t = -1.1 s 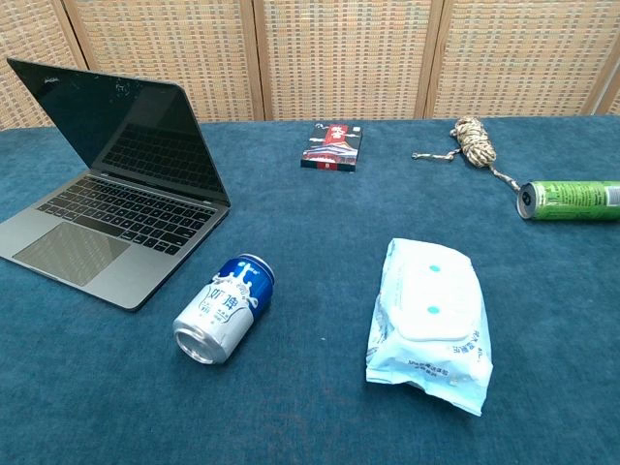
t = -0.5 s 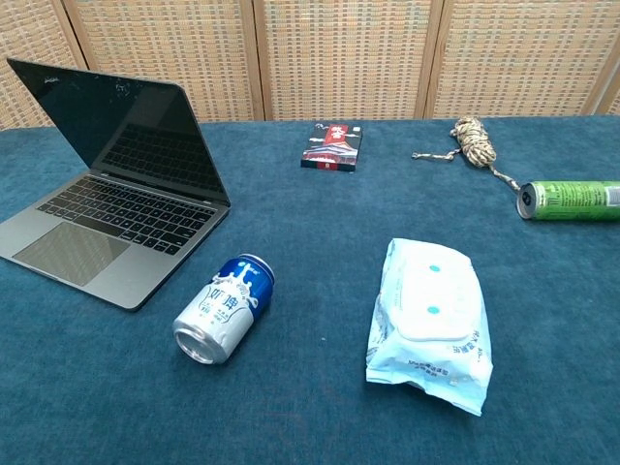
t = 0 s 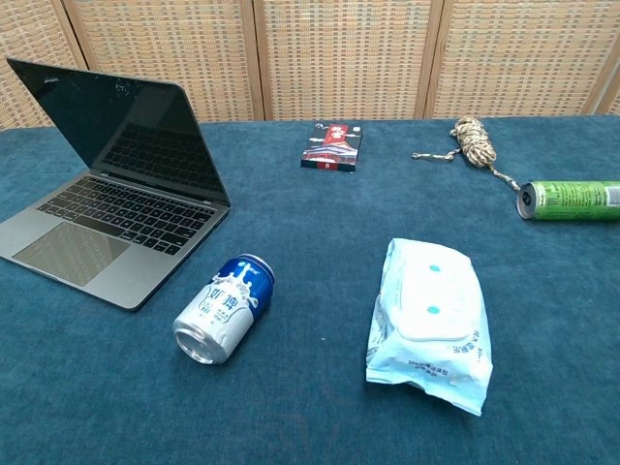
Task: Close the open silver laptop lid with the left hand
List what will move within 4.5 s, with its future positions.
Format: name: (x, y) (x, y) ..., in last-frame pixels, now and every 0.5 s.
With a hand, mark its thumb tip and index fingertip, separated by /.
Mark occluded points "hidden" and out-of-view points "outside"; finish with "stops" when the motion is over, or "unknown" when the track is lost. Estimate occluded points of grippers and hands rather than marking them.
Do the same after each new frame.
silver laptop: (116, 184) (116, 184) (116, 184) (114, 189) (110, 204) (107, 222) (105, 228) (107, 232) stops
left robot hand: outside (44, 26)/(120, 21) (69, 47)/(136, 51) (65, 66)/(130, 77) (45, 92)/(113, 105) (28, 125)/(99, 139) (34, 171)/(103, 180) (36, 205)/(104, 213) (38, 217)/(104, 220) (0, 73)/(14, 59)

